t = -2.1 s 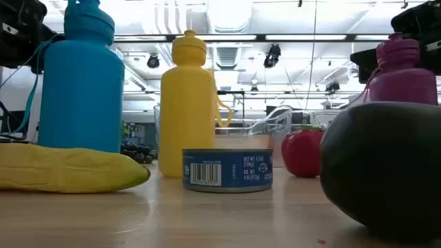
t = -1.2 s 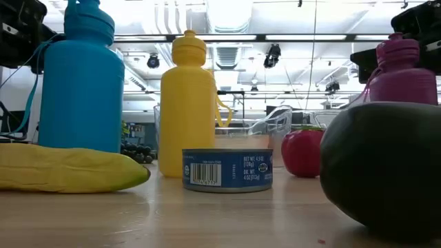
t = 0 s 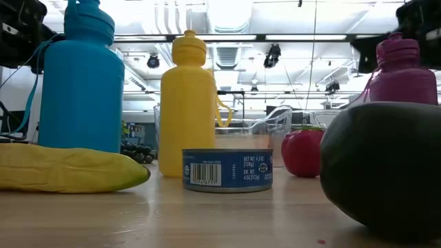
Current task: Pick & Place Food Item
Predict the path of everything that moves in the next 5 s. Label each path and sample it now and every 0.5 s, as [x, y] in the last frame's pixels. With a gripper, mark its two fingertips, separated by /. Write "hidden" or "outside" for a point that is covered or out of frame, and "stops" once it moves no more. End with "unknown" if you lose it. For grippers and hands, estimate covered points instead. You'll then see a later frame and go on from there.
robot's left gripper: [96, 48]/[95, 48] [96, 48]/[95, 48] [96, 48]/[95, 48] [96, 48]/[95, 48] [96, 48]/[95, 48] [96, 47]/[95, 47] [95, 38]/[94, 37] [90, 28]/[89, 27] outside outside outside
robot's right gripper: [351, 39]/[351, 39] outside outside outside outside outside outside outside/[343, 0] outside outside [360, 0]/[359, 1]

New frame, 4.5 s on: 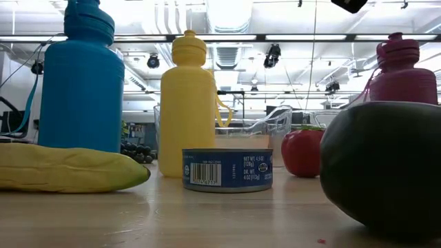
purple water bottle: [404, 106] [404, 106] [404, 106] [404, 106] [404, 106] [404, 106] [404, 106] [404, 106] [403, 106] [396, 94] [388, 79]
robot's right gripper: outside [360, 0]/[359, 1] [368, 2]/[364, 7] [393, 6]/[375, 25] [414, 14]/[391, 29] [412, 36]/[392, 46] [404, 26]/[384, 36] [402, 32]/[386, 40] [401, 38]/[387, 45] [399, 40]/[391, 43] [389, 18]/[381, 22]

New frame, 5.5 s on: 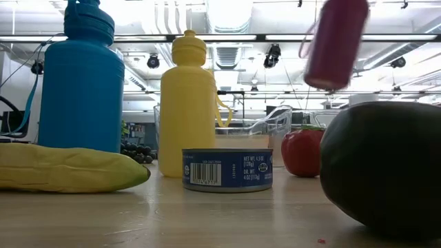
purple water bottle: [337, 36] [310, 49] [308, 78] [310, 105] [309, 120] [309, 127] stops
robot's right gripper: outside [305, 5]/[306, 7] [310, 44]/[312, 45] [304, 70]/[305, 71] [305, 84]/[306, 84] [303, 91]/[305, 92] [305, 90]/[306, 90] [304, 89]/[308, 92] [303, 82]/[308, 85] [313, 32]/[315, 37] [332, 2]/[328, 8]

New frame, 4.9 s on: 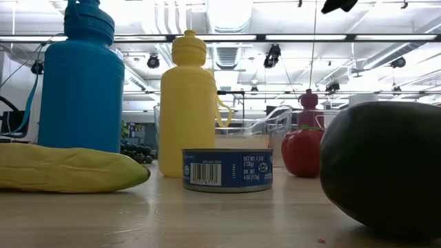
robot's right gripper: [326, 6]/[323, 11] outside [438, 1]/[422, 10] outside outside outside outside outside outside outside [406, 4]/[406, 4]

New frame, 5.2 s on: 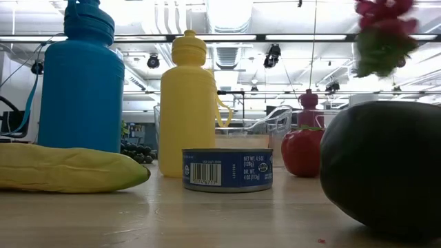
bunch of red grapes: [385, 26] [335, 20] [299, 17] [254, 17] [231, 25] [229, 28] [234, 27] [236, 26] [235, 25] [228, 30] [220, 41]
robot's left gripper: outside outside outside outside/[178, 2] [206, 4]/[210, 1] [218, 15]/[221, 13] [220, 15]/[221, 15] [220, 16]/[220, 16] [221, 14]/[221, 14] [221, 14]/[221, 14] [218, 26]/[218, 26]
robot's right gripper: outside outside outside outside [233, 1]/[233, 1] [230, 0]/[230, 0] [230, 0]/[230, 0] outside outside [231, 0]/outside outside

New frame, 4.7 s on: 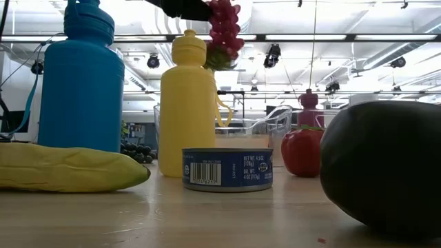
bunch of red grapes: [223, 32] [217, 48] hidden hidden hidden [203, 96] hidden hidden hidden hidden hidden
robot's left gripper: [220, 19]/[220, 19] [211, 37]/[211, 37] [194, 60]/[194, 60] [194, 89]/[194, 89] [201, 99]/[201, 99] [199, 114]/[199, 114] [196, 115]/[198, 116] [193, 116]/[197, 117] [191, 106]/[197, 107] [175, 56]/[179, 53] [167, 18]/[167, 11]
robot's right gripper: [231, 0]/outside outside outside outside outside outside outside outside outside outside outside

